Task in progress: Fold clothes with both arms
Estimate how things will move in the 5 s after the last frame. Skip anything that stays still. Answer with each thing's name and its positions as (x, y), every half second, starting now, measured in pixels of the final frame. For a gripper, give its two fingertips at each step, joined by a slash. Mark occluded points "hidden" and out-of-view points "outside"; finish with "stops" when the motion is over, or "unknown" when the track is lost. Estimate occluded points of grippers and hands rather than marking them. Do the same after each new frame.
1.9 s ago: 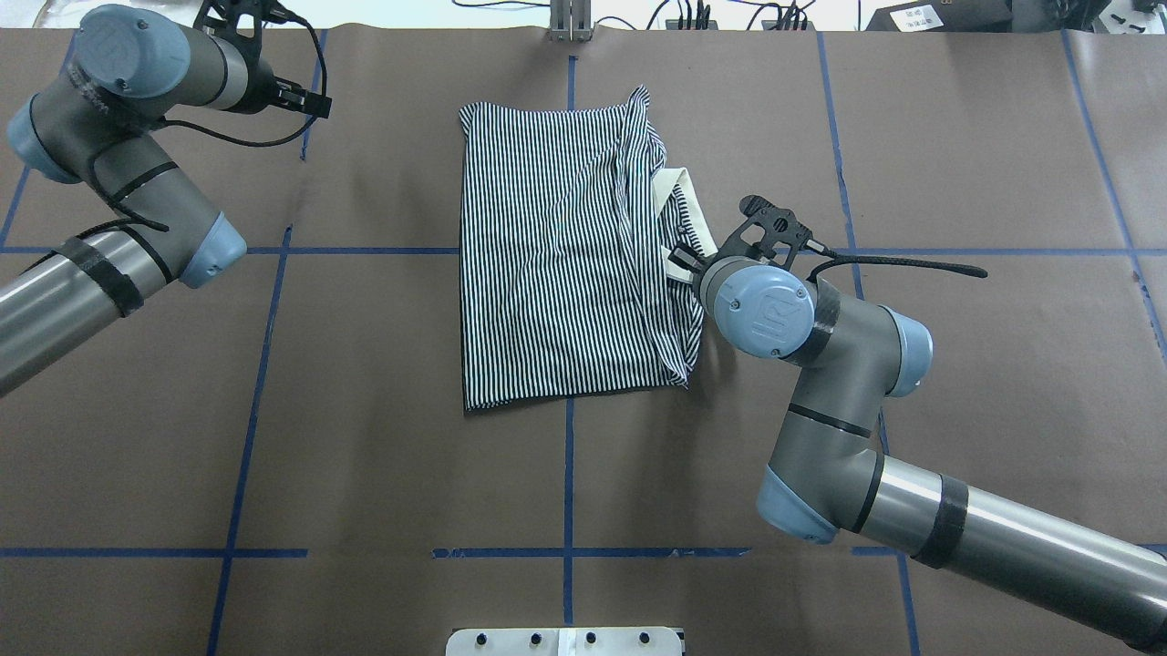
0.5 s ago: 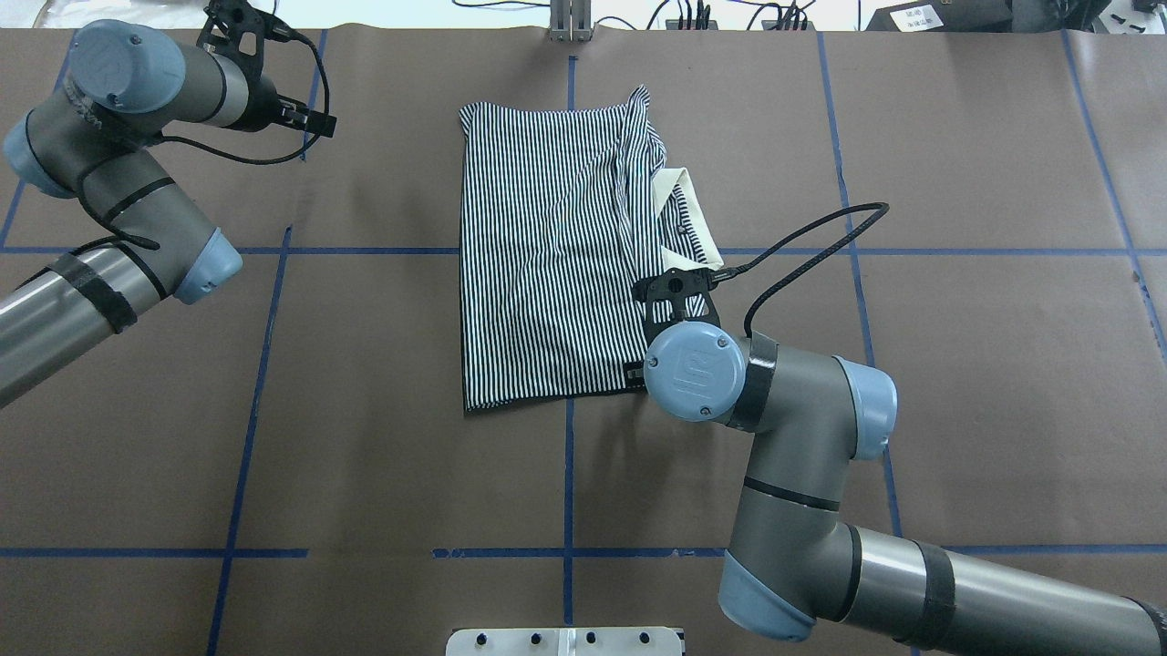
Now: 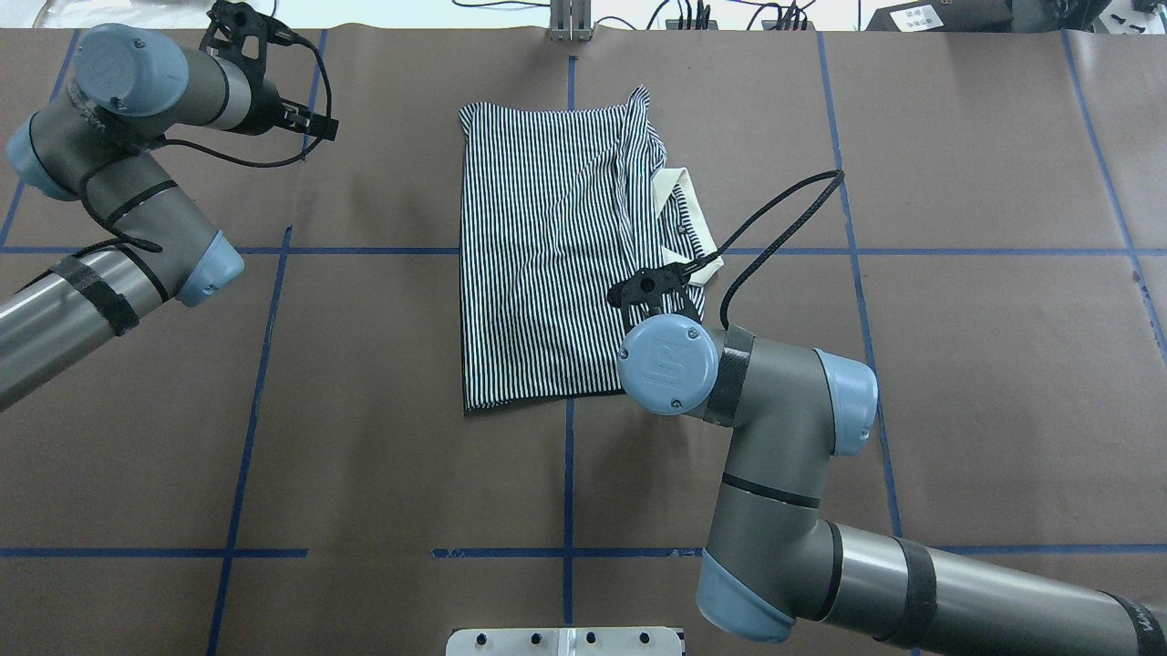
robot's left gripper: (274, 107)/(332, 129) (276, 110)/(334, 131) (295, 130)/(352, 148) (303, 130)/(360, 148) (341, 168)/(398, 178) (404, 299)/(462, 299) (456, 402)/(514, 391) (483, 416)/(518, 407) (494, 414)/(523, 406) stops
robot's right gripper: (676, 366)/(689, 361) (685, 363)/(685, 363) (736, 376)/(736, 376) (726, 382)/(751, 376) (684, 350)/(749, 347) (699, 342)/(760, 352) (720, 335)/(779, 347) stops

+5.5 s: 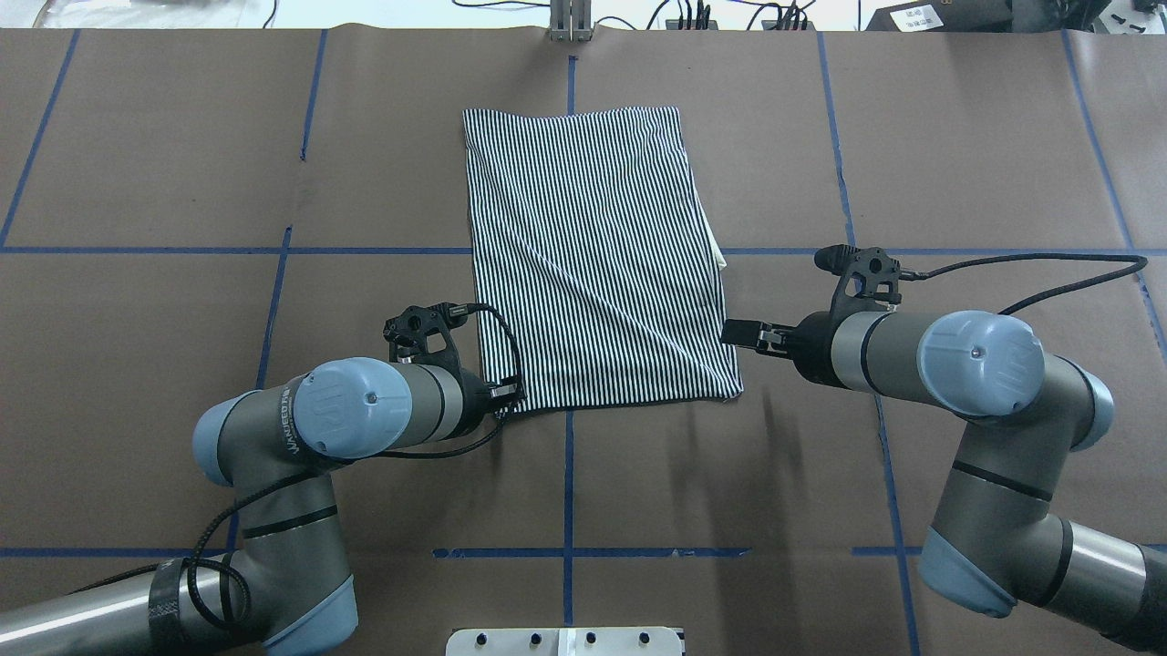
robot's right gripper: (725, 334)/(785, 347) (726, 334)/(785, 347) (725, 334)/(782, 350) (683, 320)/(737, 348) (673, 321)/(717, 350) (674, 336)/(715, 363) (670, 342)/(711, 369) (668, 351)/(709, 377) (675, 356)/(699, 370) (677, 358)/(680, 360) (661, 350)/(664, 352)

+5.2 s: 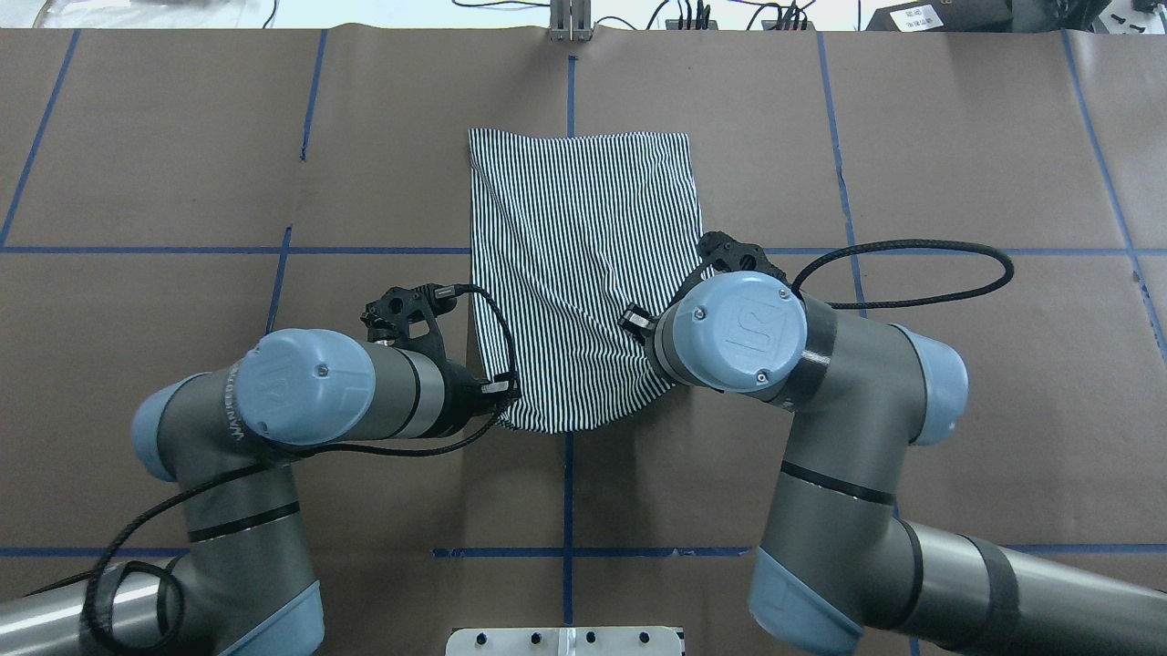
striped shirt: (585, 277) (574, 372) (576, 364) (578, 363) (578, 359) (578, 354) stops
robot's left gripper: (496, 405)/(497, 405) (435, 441)/(436, 441) (464, 354)/(465, 354) (474, 291)/(475, 291) (484, 280)/(485, 280) (484, 280)/(484, 280) (483, 281)/(483, 280) (481, 281)/(482, 281) (478, 275)/(480, 275) (409, 236)/(463, 240) (382, 220)/(449, 227)
robot's right gripper: (661, 362)/(664, 364) (670, 417)/(673, 419) (664, 395)/(667, 397) (649, 345)/(652, 347) (640, 312)/(643, 314) (648, 299)/(651, 301) (650, 296)/(652, 297) (653, 292)/(656, 293) (652, 289)/(657, 292) (603, 278)/(658, 305) (573, 328)/(640, 343)

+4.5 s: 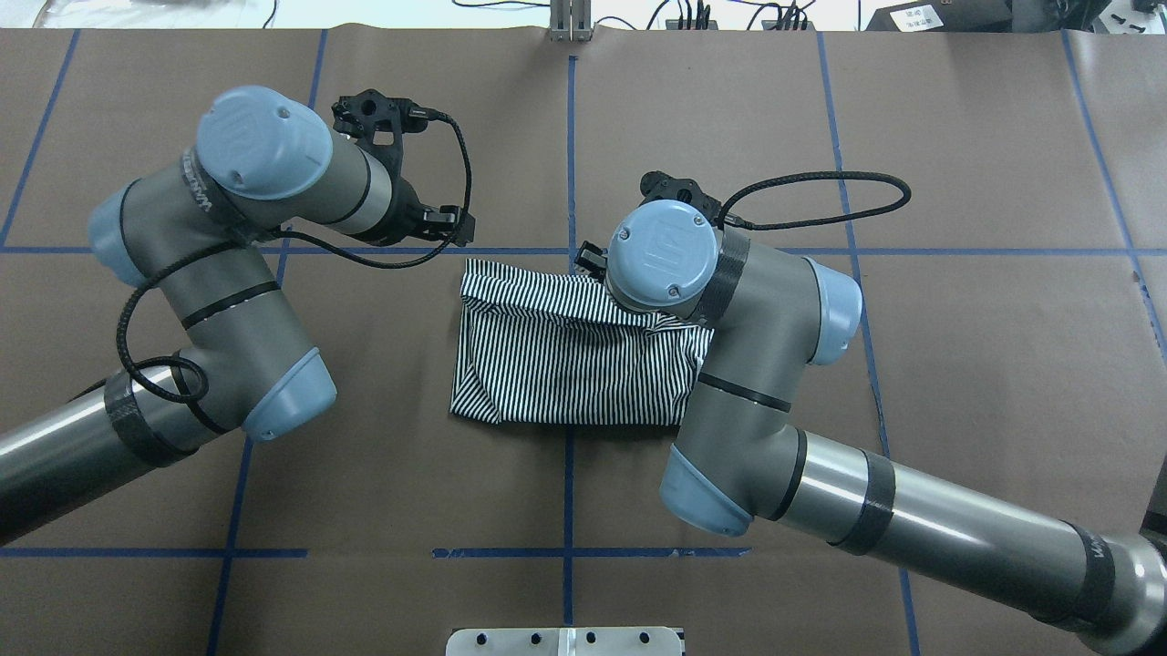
robot's left gripper: (409, 236)/(464, 240) (382, 220)/(449, 227) (382, 221)/(449, 228) (382, 222)/(449, 229) (384, 225)/(452, 230) (442, 295)/(509, 295) (482, 333)/(547, 333) (471, 312)/(535, 312) (452, 233)/(514, 235) (410, 170)/(471, 178) (381, 163)/(440, 174)
robot's right gripper: (603, 278)/(658, 305) (573, 328)/(640, 343) (581, 332)/(646, 341) (603, 256)/(665, 266) (654, 172)/(715, 180) (658, 150)/(721, 158) (655, 148)/(719, 157) (657, 149)/(720, 158) (657, 149)/(721, 158) (623, 179)/(688, 188) (609, 251)/(675, 248)

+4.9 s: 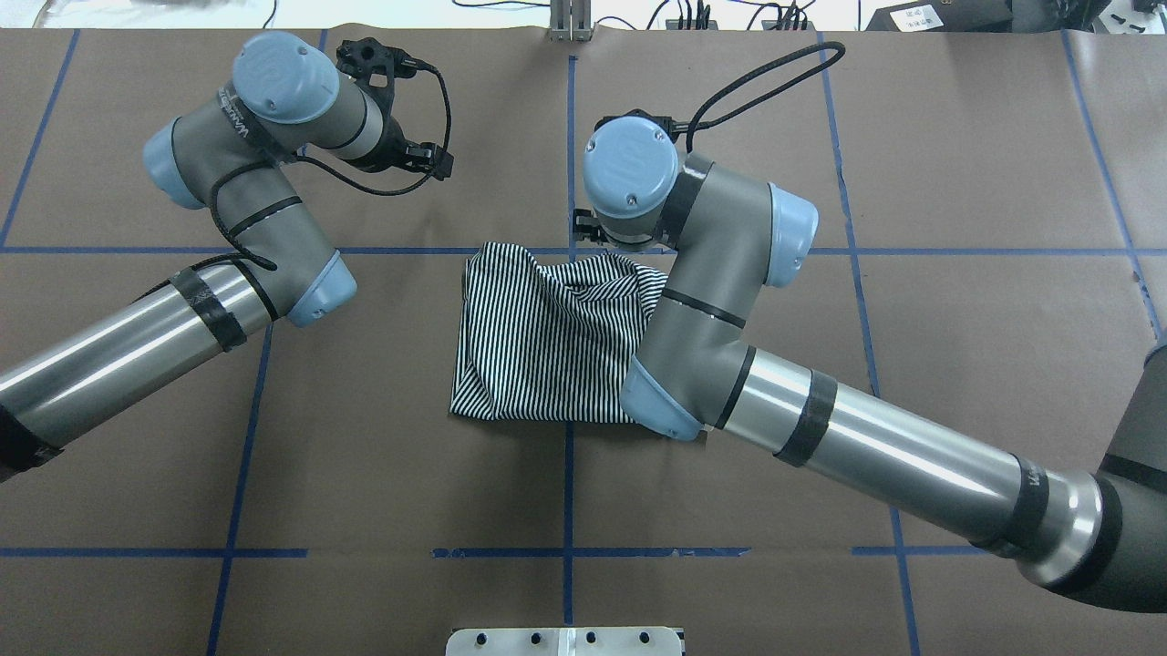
robot's right gripper: (605, 236)/(670, 237) (623, 296)/(684, 284) (652, 301)/(657, 299) (685, 261)/(686, 261) (673, 237)/(707, 226) (639, 248)/(699, 237) (628, 274)/(665, 272) (633, 284)/(665, 282) (651, 279)/(652, 279) (673, 253)/(673, 253) (667, 246)/(688, 245)

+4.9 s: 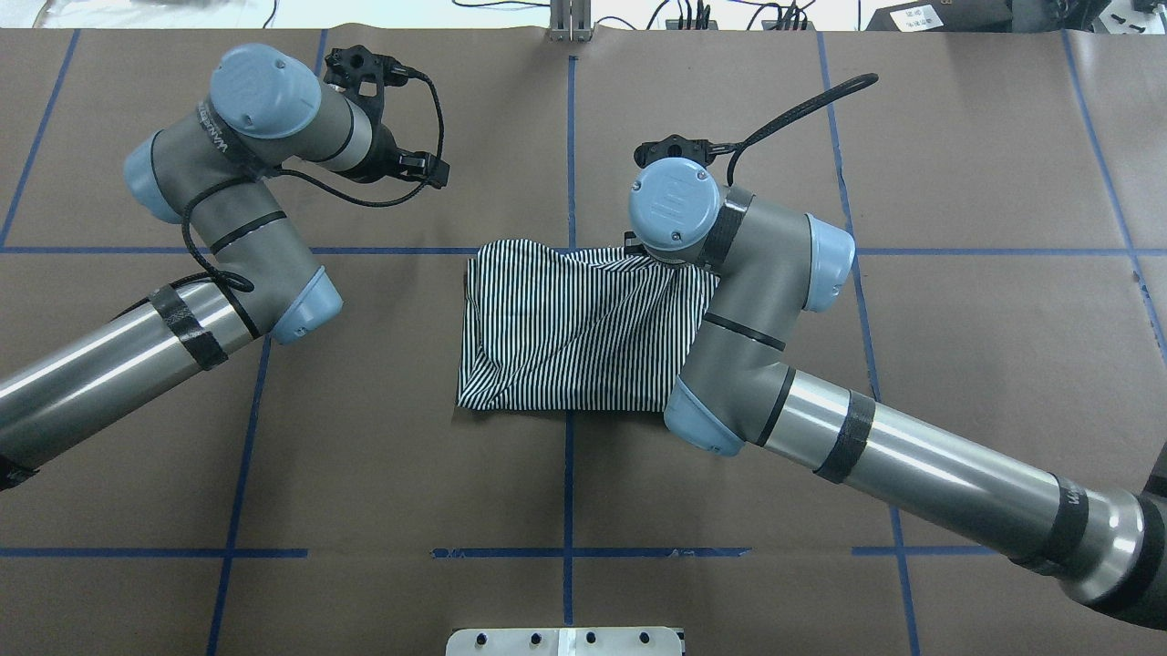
striped shirt: (591, 330) (591, 330) (591, 330) (591, 330) (591, 330) (591, 330) (580, 330) (570, 328) stops
robot's left gripper: (380, 170)/(439, 181) (412, 195)/(472, 199) (473, 248)/(506, 243) (481, 272)/(506, 268) (471, 277)/(497, 273) (483, 274)/(484, 274) (458, 276)/(459, 276) (441, 271)/(441, 271) (354, 224)/(396, 232) (155, 160)/(222, 193) outside
robot's right gripper: (672, 249)/(682, 249) (671, 201)/(728, 199) (685, 173)/(753, 171) (688, 173)/(756, 171) (690, 174)/(757, 172) (693, 176)/(761, 174) (695, 177)/(762, 175) (698, 179)/(765, 177) (762, 175)/(829, 167) (1007, 180)/(1075, 154) outside

